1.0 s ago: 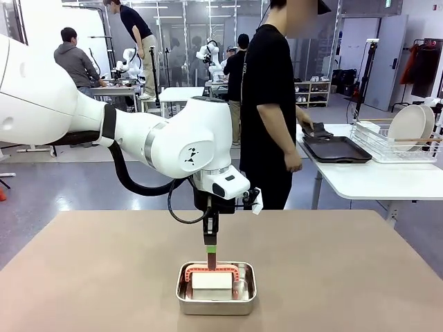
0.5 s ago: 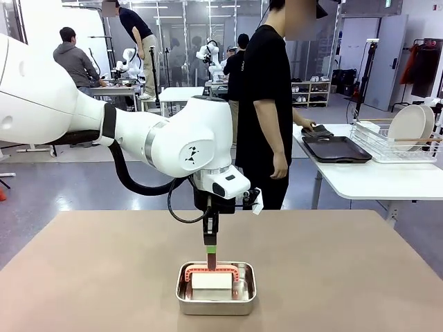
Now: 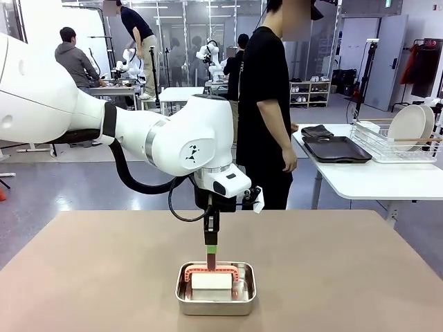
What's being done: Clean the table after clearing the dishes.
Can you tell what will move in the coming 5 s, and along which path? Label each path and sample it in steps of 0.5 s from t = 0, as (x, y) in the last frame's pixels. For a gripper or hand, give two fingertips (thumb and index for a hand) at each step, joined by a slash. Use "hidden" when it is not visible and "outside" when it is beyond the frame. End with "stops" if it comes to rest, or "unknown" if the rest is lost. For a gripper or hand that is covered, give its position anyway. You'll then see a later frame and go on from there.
hand on the left: (296, 167)/(289, 172) (293, 167)/(286, 173) (287, 162)/(281, 168) outside (171, 193)/(169, 199) (178, 195)/(176, 200) (190, 198)/(188, 203) (184, 200)/(181, 206) (178, 203)/(175, 208) stops
hand on the right: (293, 132)/(297, 130) outside (284, 160)/(286, 163) (279, 166)/(282, 170) (266, 178)/(268, 184) (260, 191)/(261, 197) (260, 203)/(262, 208) (257, 204)/(259, 209) (253, 205)/(256, 209) (250, 205)/(254, 210) (248, 205)/(251, 210)
robot's left gripper: (212, 255)/(215, 234) (212, 248)/(214, 227) (212, 248)/(214, 224) (212, 249)/(214, 226) (212, 222)/(211, 202) (159, 148)/(154, 149) (27, 157)/(33, 171) outside outside stops

